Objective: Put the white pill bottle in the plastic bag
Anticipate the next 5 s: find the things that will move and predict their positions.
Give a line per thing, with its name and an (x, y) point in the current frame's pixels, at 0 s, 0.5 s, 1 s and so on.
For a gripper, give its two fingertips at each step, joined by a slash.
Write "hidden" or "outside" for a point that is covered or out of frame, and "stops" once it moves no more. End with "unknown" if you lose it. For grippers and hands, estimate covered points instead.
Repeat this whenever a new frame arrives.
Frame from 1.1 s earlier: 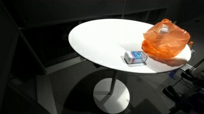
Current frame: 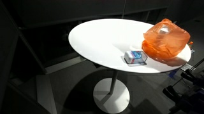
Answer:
white pill bottle: (162, 35) (162, 35) (162, 35) (162, 35) (162, 35) (162, 35) (162, 35) (162, 35) (161, 31) (161, 23) (162, 20)
black robot gripper: outside outside outside outside outside (160, 21)/(174, 24) (158, 27)/(172, 30) (159, 28)/(171, 30) (161, 24)/(168, 25) (161, 16)/(168, 17) (164, 13)/(171, 14)

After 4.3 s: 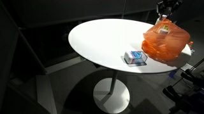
white pill bottle: (160, 24) (162, 21) (164, 18) (165, 17) (166, 21) (166, 25) (165, 31) (164, 35) (164, 37) hidden hidden
black robot gripper: (161, 17)/(167, 18) (163, 14)/(170, 15) (165, 11)/(173, 12) (167, 9)/(175, 11) (168, 14)/(176, 15) (168, 18)/(177, 20) (166, 23)/(174, 25) (163, 28)/(172, 30) (163, 28)/(171, 30) (164, 26)/(174, 28) (167, 22)/(179, 25)

